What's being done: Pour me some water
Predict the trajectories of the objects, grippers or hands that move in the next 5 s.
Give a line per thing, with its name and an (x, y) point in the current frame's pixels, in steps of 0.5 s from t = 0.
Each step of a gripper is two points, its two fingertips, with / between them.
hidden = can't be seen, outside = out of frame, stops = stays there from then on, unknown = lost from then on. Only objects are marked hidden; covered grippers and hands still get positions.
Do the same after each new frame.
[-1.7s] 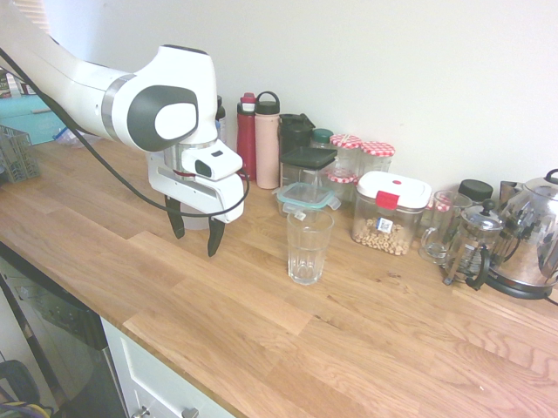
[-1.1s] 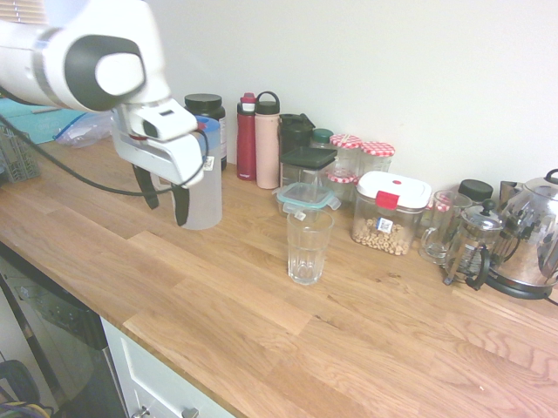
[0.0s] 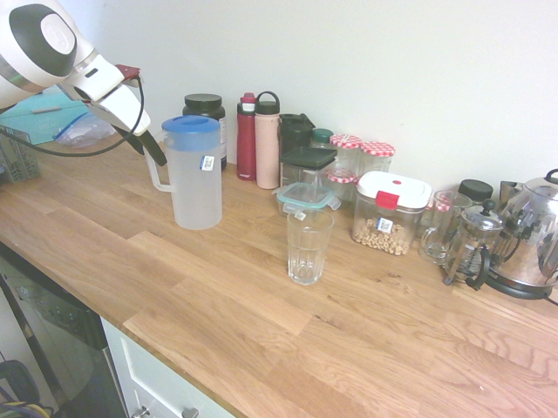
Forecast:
translucent pitcher with blue lid: (191, 172) (191, 172) (194, 172) (195, 171) (181, 165) (196, 183) (218, 204) (256, 244) (312, 257) (352, 250) (354, 232)
gripper: (162, 156)/(143, 147) (171, 158)/(157, 150) (168, 156)/(161, 152) (170, 156)/(168, 155) (158, 147)/(156, 146) (176, 163)/(172, 163) (202, 181)/(198, 181) (252, 227)/(247, 227) (316, 226)/(310, 226) (361, 196)/(356, 197) (344, 175)/(340, 177)

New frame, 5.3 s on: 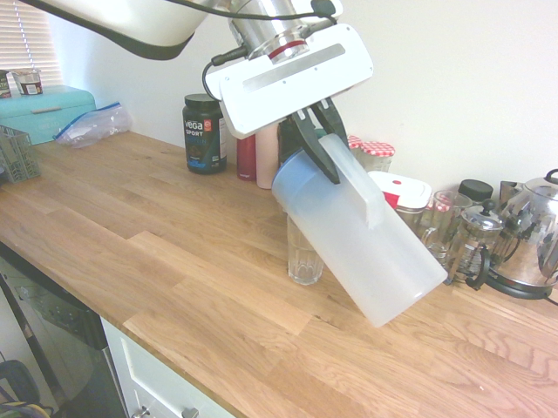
translucent pitcher with blue lid: (355, 229) (363, 229) (361, 229) (357, 233) (338, 235) (296, 243) (230, 225) (165, 162) (155, 150) (158, 155) (162, 163)
gripper: (340, 168)/(336, 171) (341, 168)/(337, 171) (336, 168)/(333, 170) (360, 179)/(355, 181) (369, 215)/(364, 216) (315, 243)/(309, 243) (209, 201)/(203, 200) (130, 133)/(126, 131) (122, 138)/(120, 136) (133, 140)/(131, 139) (136, 149)/(134, 148)

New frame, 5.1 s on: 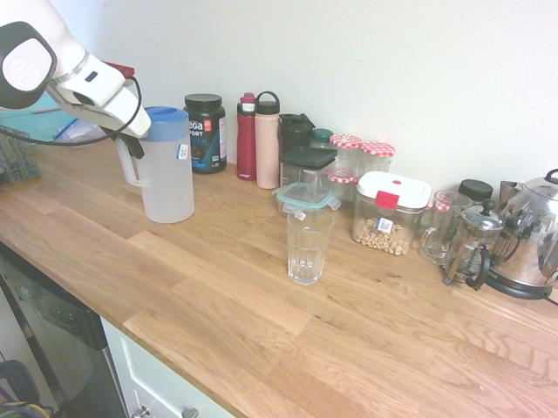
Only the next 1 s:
gripper: (136, 150)/(134, 150) (136, 157)/(133, 156) (128, 164)/(122, 161)

